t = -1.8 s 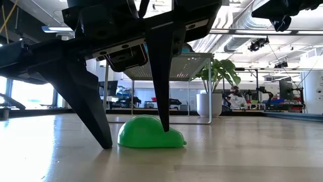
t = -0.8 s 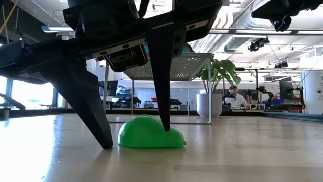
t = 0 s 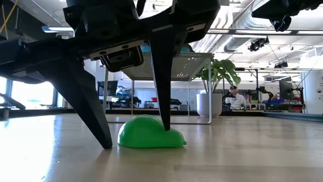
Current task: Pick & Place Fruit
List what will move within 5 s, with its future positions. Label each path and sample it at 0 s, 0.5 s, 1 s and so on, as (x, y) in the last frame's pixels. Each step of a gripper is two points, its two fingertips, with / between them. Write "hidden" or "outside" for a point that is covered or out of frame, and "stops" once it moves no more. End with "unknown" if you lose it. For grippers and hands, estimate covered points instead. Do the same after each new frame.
robot's left gripper: (116, 142)/(168, 127) (120, 141)/(170, 127) (112, 144)/(190, 120) (122, 144)/(199, 116) (119, 144)/(197, 116) (119, 143)/(198, 116) (122, 143)/(201, 115) (122, 143)/(201, 115) (121, 118)/(192, 96) (147, 100)/(185, 77) (145, 96)/(145, 101)

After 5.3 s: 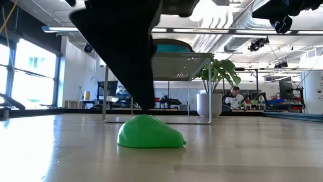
robot's left gripper: (151, 94)/(150, 97) (157, 115)/(162, 127) (173, 112)/(188, 117) (153, 120)/(155, 133) (139, 131)/(141, 148) (143, 133)/(146, 146) (146, 134)/(150, 145) (147, 134)/(152, 145) (149, 133)/(154, 144) (151, 131)/(159, 142) (151, 131)/(159, 142)

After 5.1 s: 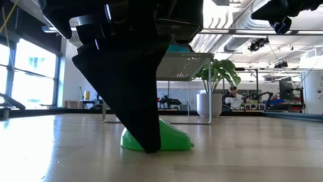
green toy pear half: (156, 135) (167, 104) (171, 49) (172, 12) (164, 15) (154, 31) (155, 33) (156, 33) hidden hidden hidden
robot's left gripper: (151, 131)/(159, 142) (159, 105)/(171, 105) (161, 62)/(176, 47) (166, 14)/outside (157, 16)/(170, 7) (148, 32)/(160, 27) (149, 35)/(161, 30) (150, 34)/(162, 29) (150, 37)/(162, 33) (152, 43)/(164, 39) (153, 43)/(164, 39)

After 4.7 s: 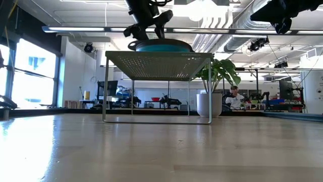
robot's left gripper: (152, 43)/(164, 39) (154, 42)/(165, 38) (154, 42)/(166, 38) (155, 42)/(166, 38) (153, 42)/(169, 37) (153, 42)/(169, 36) (153, 42)/(170, 36) (167, 29)/(182, 21) (167, 7)/outside outside outside

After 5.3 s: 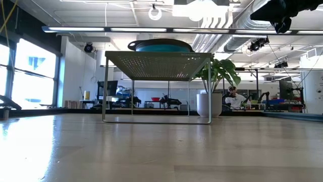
robot's right gripper: (251, 18)/(251, 19) (251, 18)/(251, 19) (251, 18)/(251, 18) (260, 4)/(260, 4) (257, 7)/(257, 7) (257, 7)/(257, 7) (257, 7)/(257, 7) (260, 4)/(259, 4) (262, 2)/(262, 2) stops

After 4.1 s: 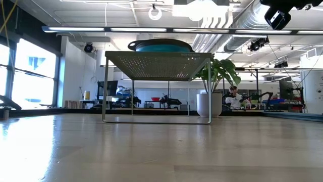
robot's left gripper: outside outside outside outside outside (63, 19)/(62, 18) (61, 28)/(60, 27) (63, 32)/(63, 32) stops
robot's right gripper: (262, 2)/(262, 2) (262, 2)/(262, 2) (262, 2)/(262, 2) (262, 2)/(262, 2) (262, 2)/(262, 2) (262, 2)/(262, 3) (262, 1)/(262, 2) outside outside (265, 10)/(265, 10) (258, 29)/(258, 29)

